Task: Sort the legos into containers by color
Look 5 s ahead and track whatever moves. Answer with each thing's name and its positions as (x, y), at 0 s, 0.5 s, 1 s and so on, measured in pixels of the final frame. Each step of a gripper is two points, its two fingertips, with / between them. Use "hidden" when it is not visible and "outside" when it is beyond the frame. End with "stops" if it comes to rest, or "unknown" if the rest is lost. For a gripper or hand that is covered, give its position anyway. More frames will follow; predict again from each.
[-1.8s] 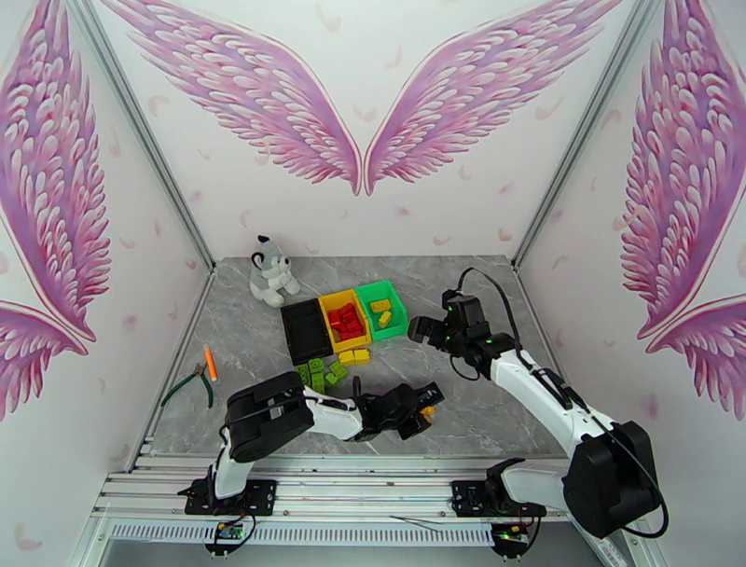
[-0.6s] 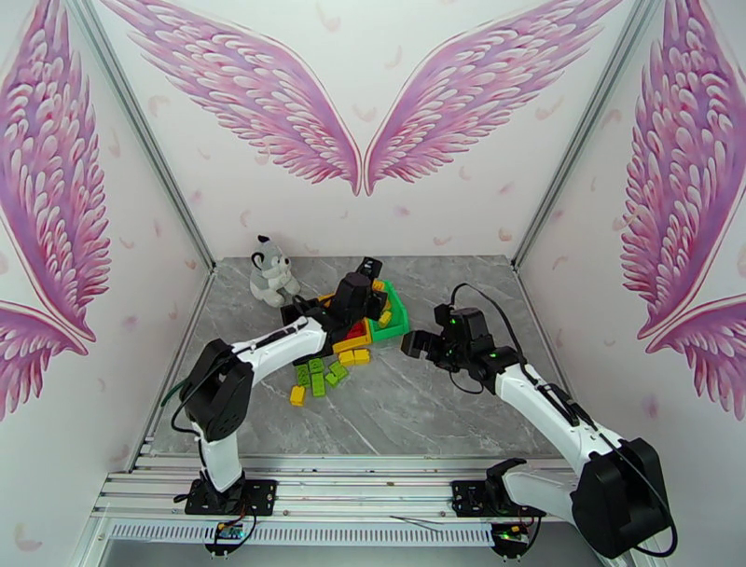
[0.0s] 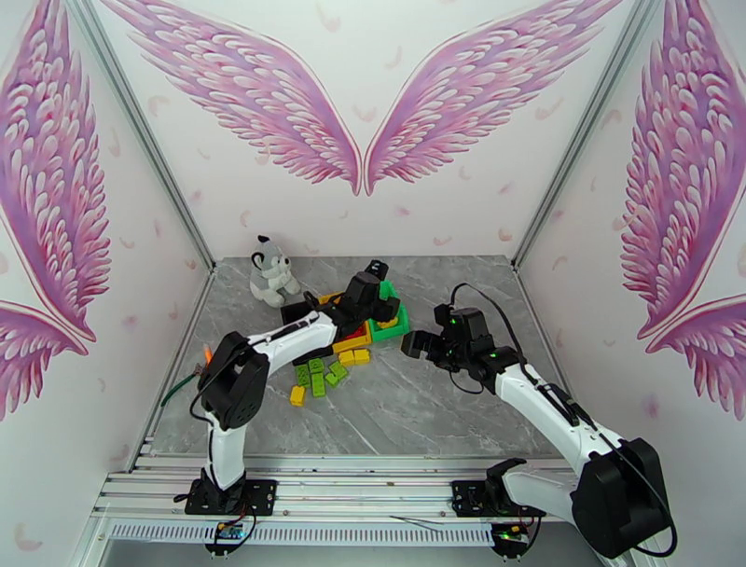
yellow lego brick: (297, 395) hidden hidden (297, 395) hidden hidden hidden hidden hidden hidden (385, 307)
left gripper: (375, 294)/(399, 304) (315, 351)/(342, 355) (300, 375)/(323, 381) (288, 394)/(309, 402) (291, 392)/(310, 401) (294, 390)/(311, 399) (316, 361)/(332, 369) (354, 316)/(371, 323) (369, 301)/(389, 307) (370, 308)/(392, 315) (353, 343)/(373, 351)
right gripper: (408, 335)/(404, 352) (378, 351)/(377, 370) (366, 358)/(367, 377) (357, 364)/(360, 383) (358, 363)/(361, 382) (359, 363)/(362, 381) (371, 355)/(374, 373) (388, 345)/(388, 364) (395, 342)/(394, 362) stops

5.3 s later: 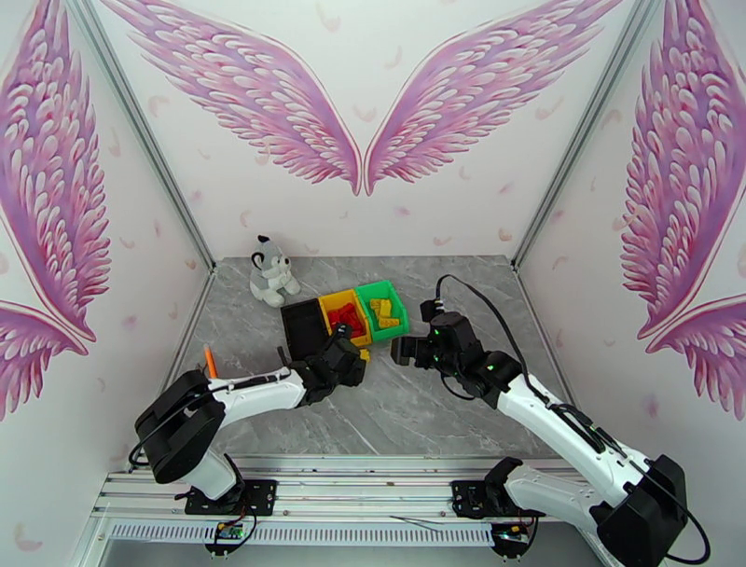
yellow lego brick: hidden hidden hidden hidden hidden hidden (376, 336) (384, 295) stops
yellow lego brick: (361, 356) (370, 356) (379, 357) stops
left gripper: (345, 357)/(364, 366) (357, 359)/(376, 370) (368, 361)/(388, 374) (370, 360)/(388, 373) (369, 359)/(384, 371) (367, 355)/(380, 367) (370, 334)/(385, 345) (378, 293)/(394, 302) (373, 302)/(394, 311) (367, 332)/(387, 343) (371, 353)/(389, 366)

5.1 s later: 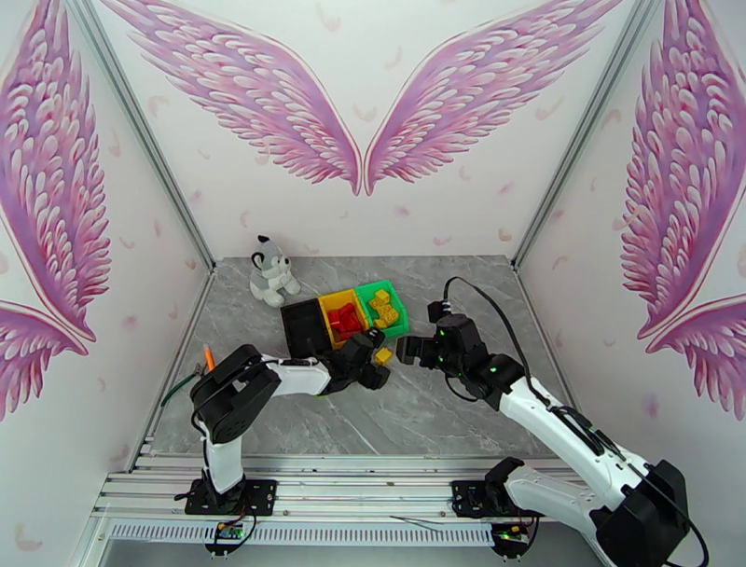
yellow lego brick: (382, 356) (382, 355) (381, 354) (384, 311) hidden (390, 316) stops
left gripper: (372, 357)/(389, 371) (377, 349)/(393, 360) (375, 348)/(390, 358) (378, 309)/(395, 318) (378, 296)/(402, 307) (341, 341)/(367, 343) (283, 356)/(297, 351) (270, 349)/(283, 352) (257, 343)/(268, 352) (249, 344)/(261, 354) (249, 344)/(262, 354)
right gripper: (400, 340)/(399, 359) (401, 340)/(400, 359) (402, 340)/(401, 358) (403, 338)/(402, 358) (404, 338)/(403, 357) (389, 345)/(390, 365) (345, 372)/(350, 391) (325, 382)/(332, 401) (306, 392)/(314, 412) (304, 398)/(309, 418) (309, 391)/(308, 409)

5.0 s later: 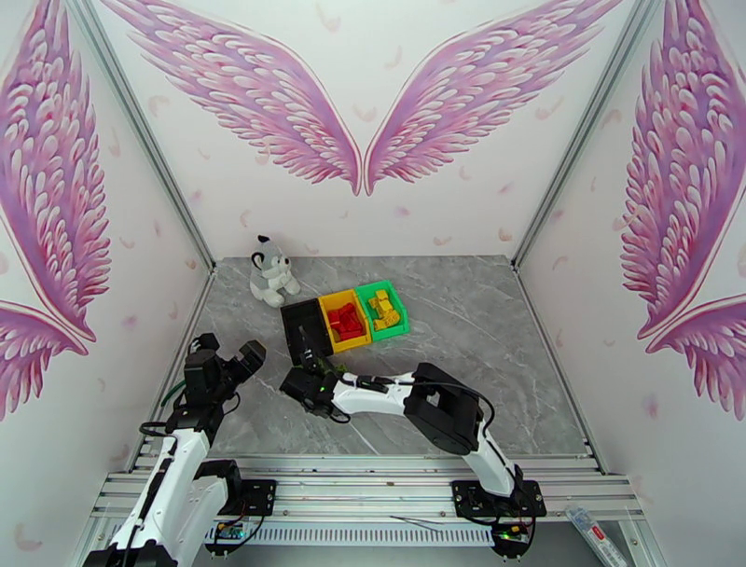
left gripper: (249, 344)/(262, 354) (251, 338)/(263, 347) (253, 332)/(265, 341) (255, 331)/(267, 340) (250, 331)/(263, 340) (239, 334)/(252, 341) (232, 338)/(245, 344) (240, 336)/(253, 343) (259, 330)/(272, 339) stops
right gripper: (309, 391)/(308, 409) (301, 369)/(302, 386) (293, 348)/(297, 363) (298, 334)/(307, 352) (292, 351)/(300, 372) (283, 375)/(287, 395) (282, 382)/(284, 400) (289, 381)/(290, 397) (302, 381)/(304, 396) (301, 350)/(305, 364) (299, 332)/(305, 350)

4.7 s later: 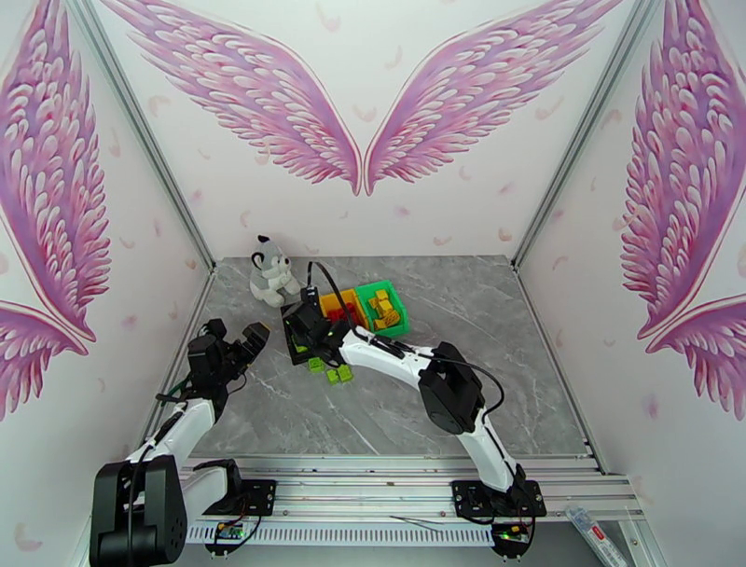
small green lego brick: (315, 365) (315, 365) hidden hidden hidden hidden hidden hidden hidden (318, 342) (318, 342)
left gripper: (254, 326)/(267, 334) (259, 326)/(272, 335) (259, 326)/(272, 335) (259, 326)/(272, 335) (259, 327)/(272, 335) (261, 326)/(273, 335) (260, 325)/(273, 334) (261, 326)/(273, 336) (276, 330)/(286, 342) (291, 334)/(300, 348) (291, 334)/(300, 348)
right gripper: (298, 332)/(303, 346) (300, 331)/(307, 352) (300, 343)/(306, 362) (301, 354)/(305, 372) (302, 365)/(304, 381) (302, 364)/(305, 379) (301, 345)/(306, 361) (304, 329)/(311, 347) (322, 348)/(327, 366) (340, 366)/(344, 385) (333, 370)/(337, 389)

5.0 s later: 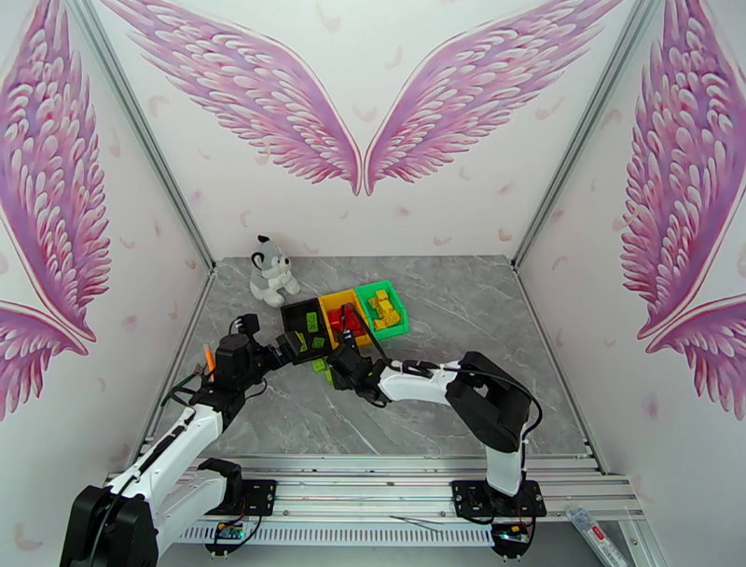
left gripper: (291, 334)/(300, 348) (291, 334)/(300, 348) (291, 334)/(300, 348) (290, 333)/(298, 347) (286, 331)/(295, 345) (279, 329)/(289, 342) (264, 326)/(275, 337) (248, 331)/(261, 339) (254, 332)/(266, 340) (262, 332)/(274, 342) (263, 331)/(275, 342)
right gripper: (333, 370)/(337, 389) (326, 373)/(330, 392) (323, 380)/(326, 399) (329, 384)/(334, 404) (331, 387)/(336, 407) (335, 390)/(340, 406) (315, 365)/(320, 382) (290, 335)/(295, 354) (294, 344)/(300, 364) (304, 366)/(309, 386) (305, 380)/(310, 399)

